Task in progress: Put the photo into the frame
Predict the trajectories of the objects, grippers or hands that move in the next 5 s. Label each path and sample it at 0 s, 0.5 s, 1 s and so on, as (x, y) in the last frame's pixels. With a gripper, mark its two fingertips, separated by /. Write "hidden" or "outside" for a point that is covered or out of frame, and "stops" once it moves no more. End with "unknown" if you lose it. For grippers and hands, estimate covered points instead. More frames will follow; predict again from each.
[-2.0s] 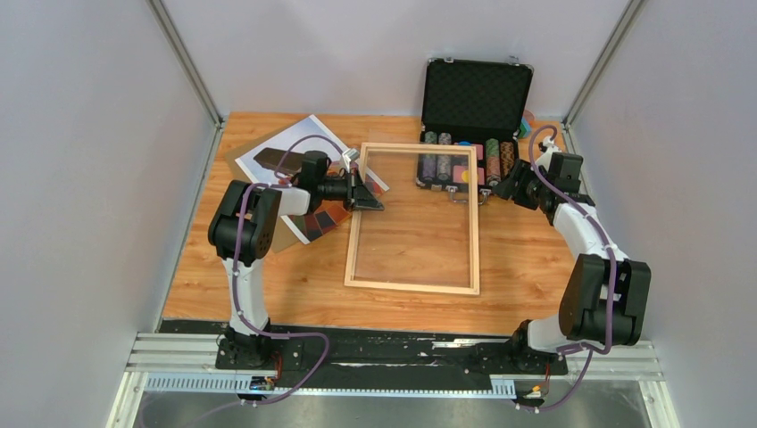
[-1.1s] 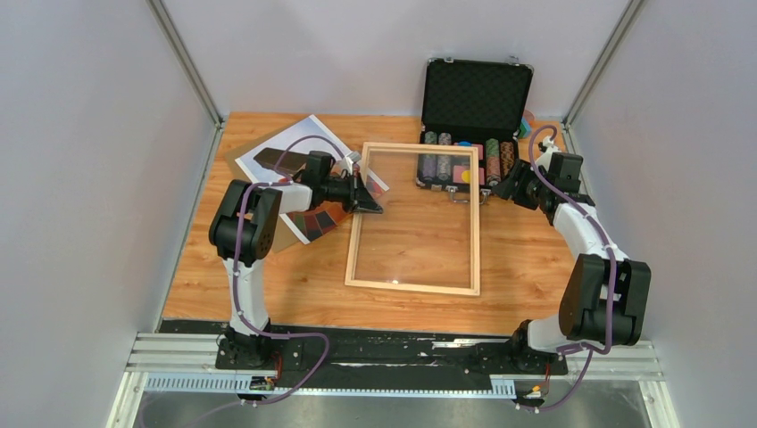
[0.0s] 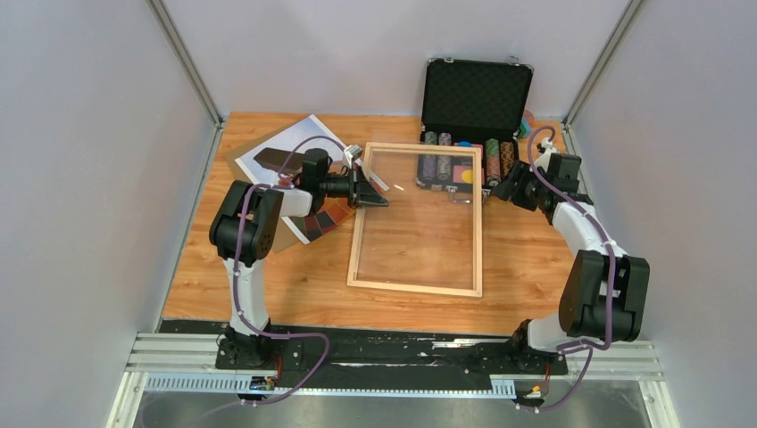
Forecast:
robot's right gripper: (492, 191)/(507, 197) (489, 194)/(503, 199) (476, 204)/(487, 208) (474, 209)/(481, 212) stops

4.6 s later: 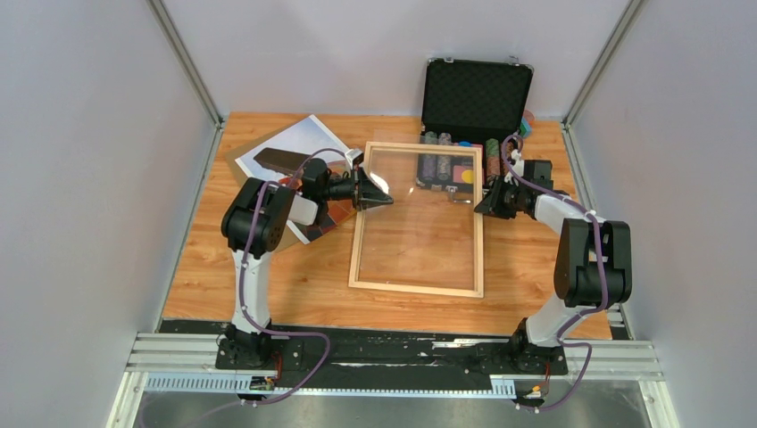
robot's left gripper: (393, 200)/(393, 200) (393, 202)/(393, 202) (392, 206)/(392, 206) (391, 211)/(391, 211) stops

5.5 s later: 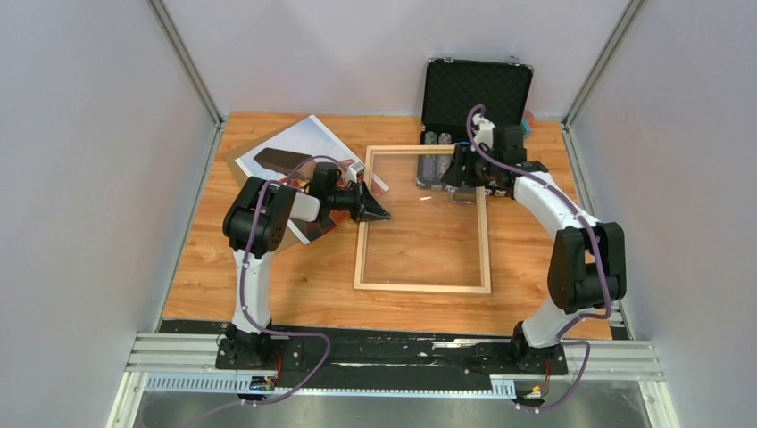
robot's left gripper: (391, 217)/(391, 217) (391, 217)/(391, 217) (391, 217)/(391, 217) (391, 217)/(391, 217) (390, 217)/(391, 216) (388, 218)/(394, 213) (385, 218)/(395, 210) (380, 217)/(393, 210) (372, 218)/(389, 213) (364, 210)/(382, 208) (355, 197)/(375, 197)
robot's right gripper: (442, 180)/(457, 179) (412, 203)/(424, 199) (407, 209)/(418, 205) (406, 213)/(417, 210) (407, 213)/(418, 210) (409, 213)/(419, 210) stops

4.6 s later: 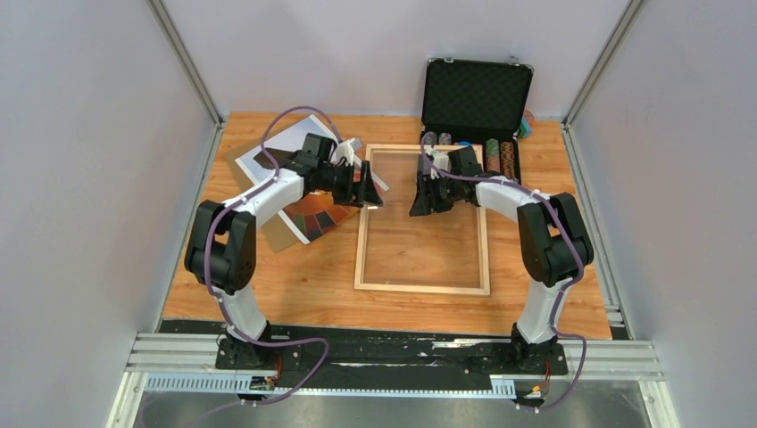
robot's left gripper: (363, 204)/(381, 203) (352, 193)/(372, 195) (322, 181)/(345, 184) (282, 194)/(308, 191) (271, 213)/(294, 203) (277, 224)/(297, 212) (278, 223)/(298, 212) (278, 223)/(298, 211) (278, 221)/(297, 210) (278, 223)/(297, 212) (280, 231)/(300, 219)
robot's right gripper: (411, 213)/(422, 211) (411, 209)/(426, 206) (413, 191)/(433, 184) (388, 171)/(408, 159) (345, 187)/(362, 174) (335, 202)/(349, 189) (339, 208)/(355, 197) (347, 207)/(364, 197) (357, 207)/(375, 196) (355, 189)/(375, 177) (345, 180)/(363, 167)

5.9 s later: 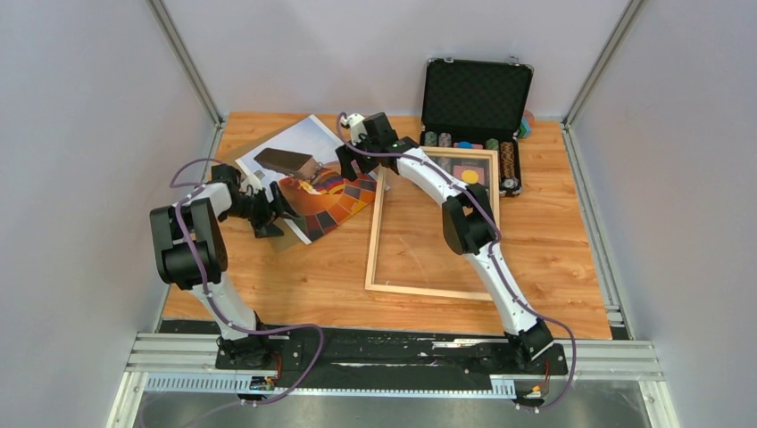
hot-air balloon photo: (310, 177) (310, 179) (310, 179) (308, 180) (302, 183) (293, 189) stops
brown backing board: (290, 184) (289, 185) (289, 186) (287, 186) (281, 188) (272, 192) stops
robot's left gripper: (282, 233)/(299, 219) (261, 243)/(279, 226) (250, 244)/(270, 230) (243, 229)/(265, 219) (242, 228)/(265, 218) (244, 240)/(266, 229) (243, 239)/(265, 228) (243, 239)/(265, 228) (246, 239)/(267, 227) (249, 236)/(269, 224) (253, 232)/(273, 219)
robot's right gripper: (346, 175)/(365, 161) (344, 176)/(363, 162) (343, 175)/(364, 161) (337, 185)/(356, 170) (326, 196)/(344, 180) (316, 209)/(334, 192) (330, 194)/(351, 179) (333, 189)/(354, 177) (332, 192)/(351, 185) stops

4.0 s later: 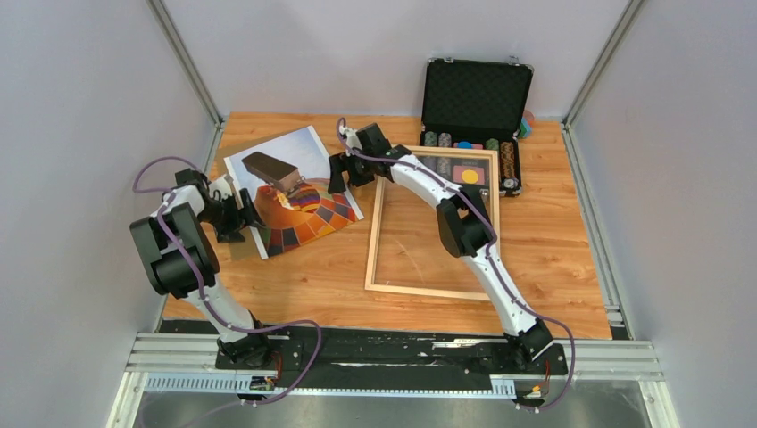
hot-air balloon photo: (293, 189) (294, 188) (295, 185) (297, 183) (298, 182) (299, 181) (299, 181) (303, 180) (303, 180) (309, 177) (318, 174)
robot's left gripper: (246, 239)/(267, 227) (249, 236)/(269, 224) (253, 232)/(273, 219) (257, 230)/(275, 216) (260, 227)/(277, 214) stops

